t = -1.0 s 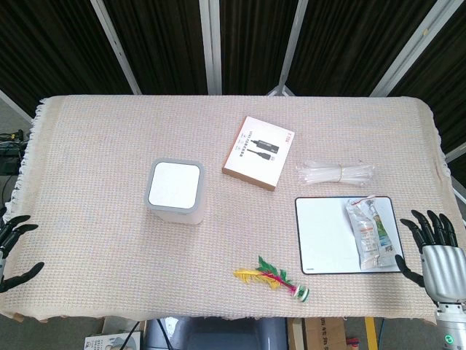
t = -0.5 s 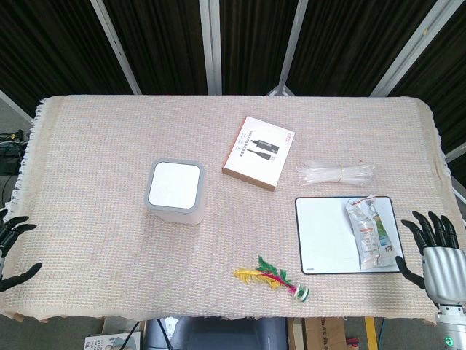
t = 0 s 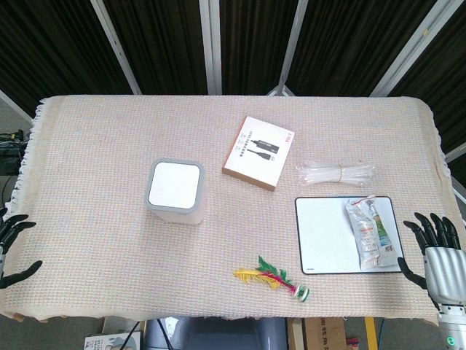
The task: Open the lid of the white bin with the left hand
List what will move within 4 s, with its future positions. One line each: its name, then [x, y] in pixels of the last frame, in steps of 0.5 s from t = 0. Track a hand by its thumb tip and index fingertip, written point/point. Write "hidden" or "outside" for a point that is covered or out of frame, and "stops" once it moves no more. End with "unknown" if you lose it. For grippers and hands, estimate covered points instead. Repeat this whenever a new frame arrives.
left robot hand: [41, 262]/[35, 223] [59, 240]/[59, 200] [107, 216]/[121, 192] [133, 212]/[148, 194] [156, 217]/[171, 202] [163, 214]/[175, 203] [147, 215]/[158, 193] [100, 231]/[107, 191] [68, 252]/[67, 209]

